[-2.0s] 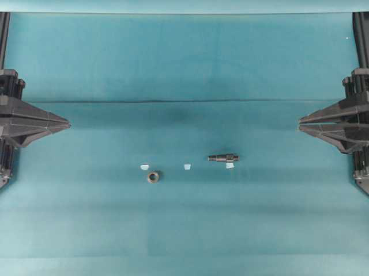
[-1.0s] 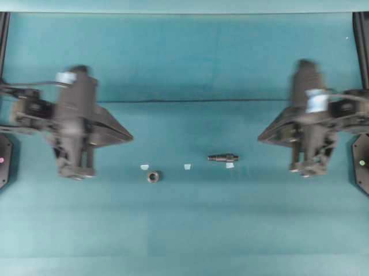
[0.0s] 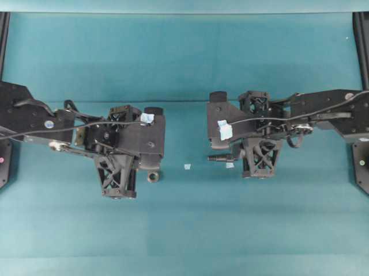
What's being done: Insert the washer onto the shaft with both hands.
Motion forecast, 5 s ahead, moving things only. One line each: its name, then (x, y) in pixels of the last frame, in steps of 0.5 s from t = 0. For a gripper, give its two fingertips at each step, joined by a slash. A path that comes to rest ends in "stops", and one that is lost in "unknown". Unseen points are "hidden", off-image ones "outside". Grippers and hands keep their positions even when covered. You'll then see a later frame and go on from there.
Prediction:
robot's left gripper: (158, 162)/(158, 165) (153, 151)/(152, 186) (155, 155)/(154, 189) (155, 160)/(154, 193) (157, 161)/(156, 194) (157, 161)/(156, 193) (157, 161)/(156, 193) (158, 161)/(157, 193) (159, 161)/(158, 193) (158, 161)/(157, 193) (157, 165)/(157, 189)
robot's right gripper: (231, 147)/(231, 141) (230, 166)/(228, 129) (230, 168)/(230, 133) (231, 170)/(231, 136) (231, 171)/(231, 136) (226, 171)/(226, 137) (226, 172)/(226, 139) (228, 173)/(228, 139) (228, 173)/(228, 139) (229, 173)/(229, 140) (229, 167)/(229, 146)

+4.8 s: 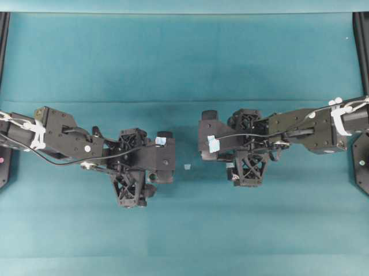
metal ring washer: (153, 177) (153, 177) (153, 177) (153, 177) (153, 177) (153, 177) (155, 176) (158, 173) (162, 170) (171, 162) (176, 164)
dark metal shaft: (224, 158) (224, 158) (224, 157) (224, 156) (224, 156) (224, 156) (225, 156) (226, 156) (228, 156) (228, 164) (226, 170)
robot's left gripper: (157, 161)/(157, 193) (157, 170)/(157, 183) (157, 170)/(157, 183) (157, 170)/(157, 183) (157, 170)/(157, 183) (157, 170)/(157, 183) (158, 170)/(157, 183) (161, 170)/(160, 184) (167, 162)/(167, 177) (175, 152)/(175, 167) (178, 153)/(178, 169)
robot's right gripper: (229, 171)/(229, 142) (229, 162)/(229, 153) (229, 160)/(229, 156) (229, 156)/(229, 152) (230, 156)/(230, 152) (230, 156)/(230, 153) (230, 156)/(230, 153) (231, 154)/(231, 150) (234, 157)/(234, 153) (234, 166)/(234, 162) (232, 174)/(232, 171)

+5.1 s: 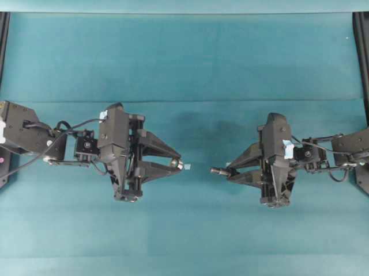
metal ring washer: (177, 164) (182, 166) (188, 168) (192, 170) (197, 171) (200, 172) (203, 173) (205, 174) (208, 175) stops
dark metal shaft: (225, 172) (222, 173) (219, 173) (216, 174) (213, 175) (212, 175) (211, 175) stops
robot's left gripper: (179, 155)/(179, 170) (186, 158)/(186, 173) (189, 162)/(190, 176) (197, 163)/(197, 178) (200, 164)/(200, 179) (203, 164)/(203, 179) (206, 165)/(206, 180) (206, 166)/(207, 180) (213, 167)/(213, 181) (213, 169)/(213, 183) (212, 170)/(212, 184)
robot's right gripper: (231, 175)/(231, 171) (227, 175)/(227, 172) (224, 176)/(224, 172) (220, 176)/(220, 172) (220, 178)/(220, 174) (219, 178)/(219, 174) (217, 178)/(217, 175) (215, 178)/(215, 174) stops

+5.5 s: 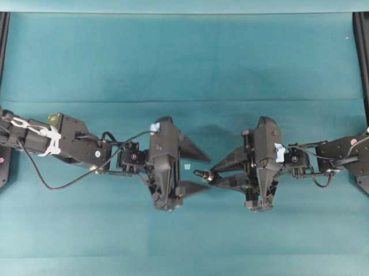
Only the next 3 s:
robot's left gripper: (211, 159)/(213, 192) (208, 160)/(209, 193) (187, 158)/(188, 191) (153, 153)/(153, 187) (144, 151)/(143, 185) stops

